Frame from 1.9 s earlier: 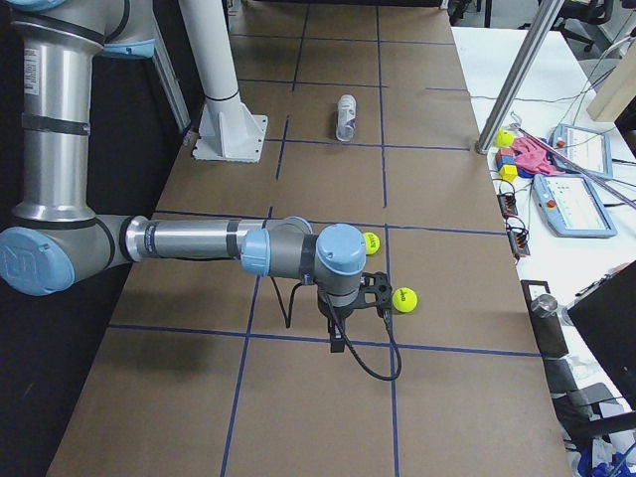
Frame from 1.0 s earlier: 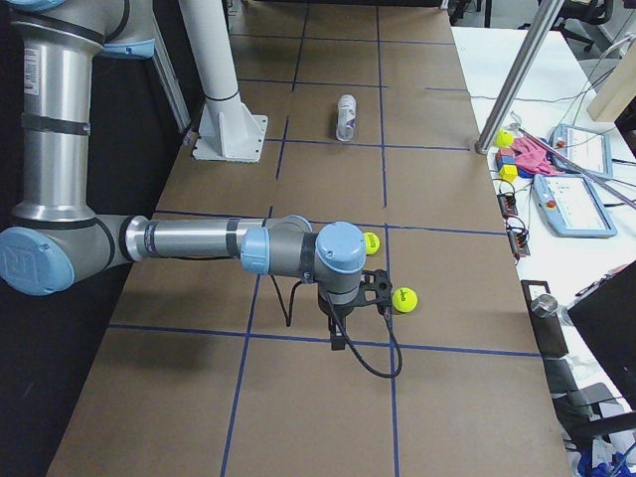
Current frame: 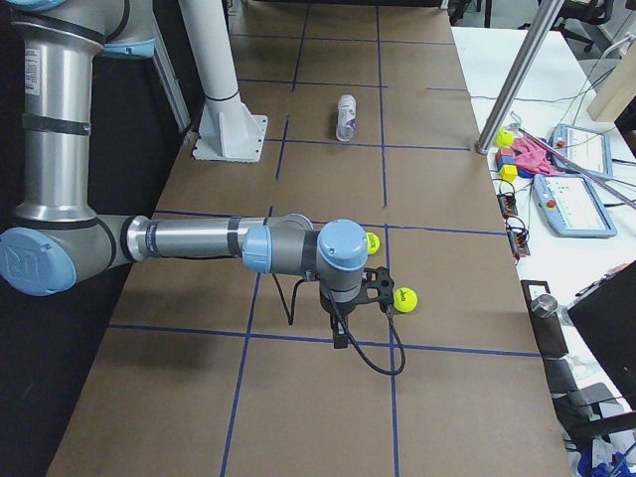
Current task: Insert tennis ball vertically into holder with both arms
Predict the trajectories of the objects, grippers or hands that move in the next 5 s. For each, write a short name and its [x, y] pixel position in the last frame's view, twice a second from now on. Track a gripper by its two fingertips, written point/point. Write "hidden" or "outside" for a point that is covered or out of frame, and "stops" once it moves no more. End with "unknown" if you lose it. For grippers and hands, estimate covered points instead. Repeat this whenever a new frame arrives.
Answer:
robot's left gripper: outside/[372, 5] [389, 25]/[376, 33] [377, 63]/[358, 65] [364, 87]/[342, 86] [366, 100]/[344, 100] [358, 112]/[336, 112] [358, 118]/[337, 119] [357, 124]/[335, 125] [360, 131]/[339, 133] [359, 134]/[338, 135] [357, 136]/[336, 136]

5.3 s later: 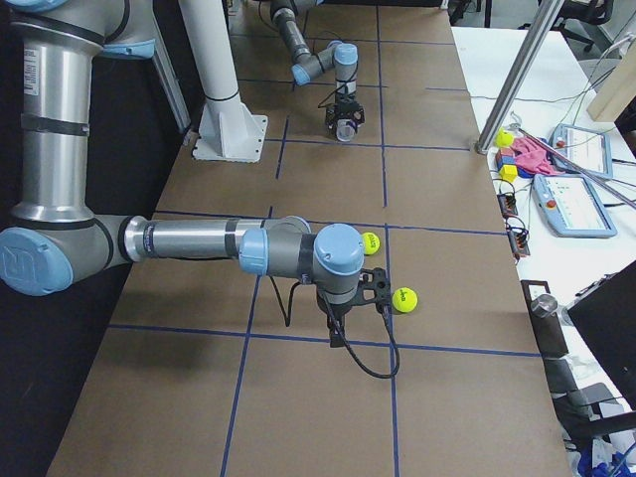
clear tennis ball can: [346, 118] [346, 118] [346, 118] [346, 119] [347, 119] [347, 119] [348, 118] [349, 112] [350, 104] [351, 99] [352, 95]
robot's left gripper: [357, 136]/[336, 137] [357, 136]/[337, 137] [358, 136]/[339, 137] [357, 136]/[340, 138] [357, 136]/[342, 138] [357, 136]/[342, 137] [357, 133]/[342, 134] [358, 123]/[342, 125] [363, 113]/[347, 116] [368, 98]/[351, 102] [367, 93]/[350, 96]

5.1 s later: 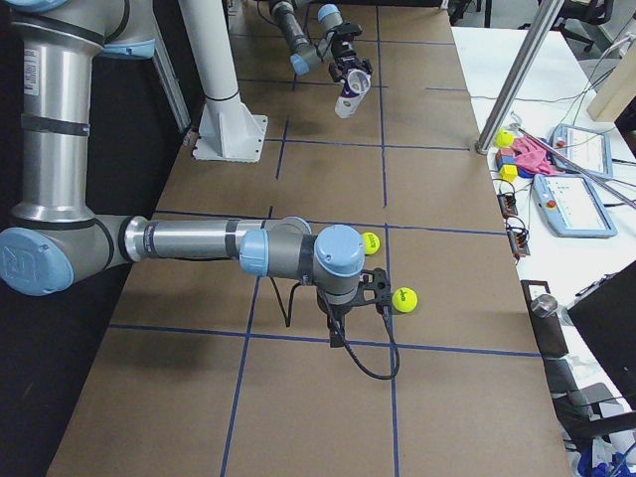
clear tennis ball can: [352, 94] [351, 94] [350, 101] [349, 107] [349, 110] [350, 112] [351, 114] [351, 117] [352, 120] stops
robot's left gripper: [367, 92]/[351, 95] [367, 90]/[352, 93] [364, 99]/[349, 103] [363, 101]/[349, 104] [365, 103]/[350, 106] [366, 103]/[350, 106] [366, 105]/[351, 109] [367, 110]/[352, 114] [368, 110]/[352, 114] stops

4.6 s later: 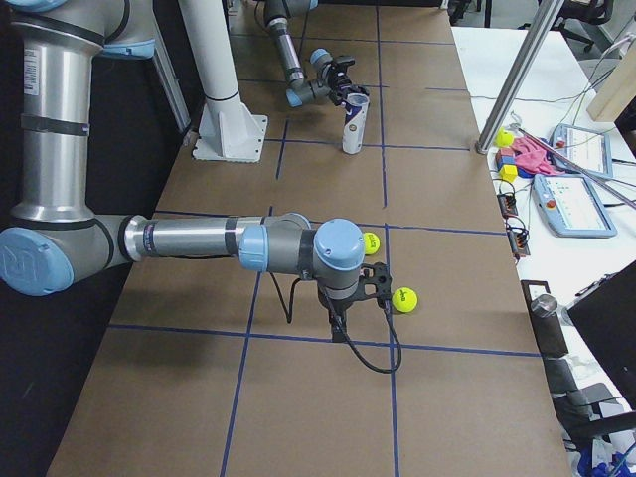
robot's right gripper: [334, 298]/[337, 334] [334, 298]/[337, 334] [334, 298]/[337, 334] [334, 298]/[337, 334] [334, 298]/[338, 334] [335, 296]/[339, 332] [336, 294]/[339, 330] [340, 278]/[345, 313] [354, 241]/[360, 271] [367, 221]/[374, 245] [365, 224]/[372, 247]

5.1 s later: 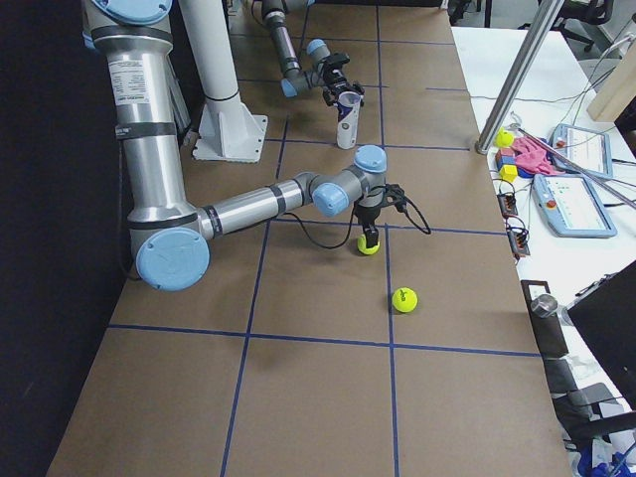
yellow tennis ball: [369, 243] [369, 243] [369, 243] [368, 232] [367, 191] [365, 151] [360, 117] [356, 100] [355, 93] [354, 86] [351, 96]
robot's right gripper: [363, 224]/[370, 247] [361, 227]/[369, 248] [367, 231]/[375, 251] [364, 235]/[371, 254] [371, 213]/[376, 228] [370, 159]/[372, 173] [360, 110]/[359, 124] [356, 88]/[354, 101] [360, 80]/[357, 92] stops

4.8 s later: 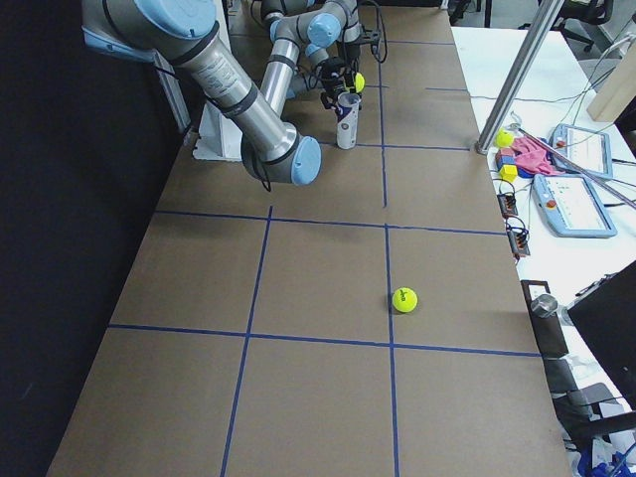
yellow tennis ball: [354, 82] [349, 110] [344, 138] stops
robot's right gripper: [356, 81]/[354, 93] [355, 80]/[351, 94] [353, 79]/[349, 95] [355, 79]/[353, 95] [369, 92]/[371, 109] [382, 128]/[390, 144] [393, 168]/[407, 186] [412, 225]/[430, 247] [412, 272]/[431, 295] [400, 281]/[419, 304] [392, 291]/[410, 314]

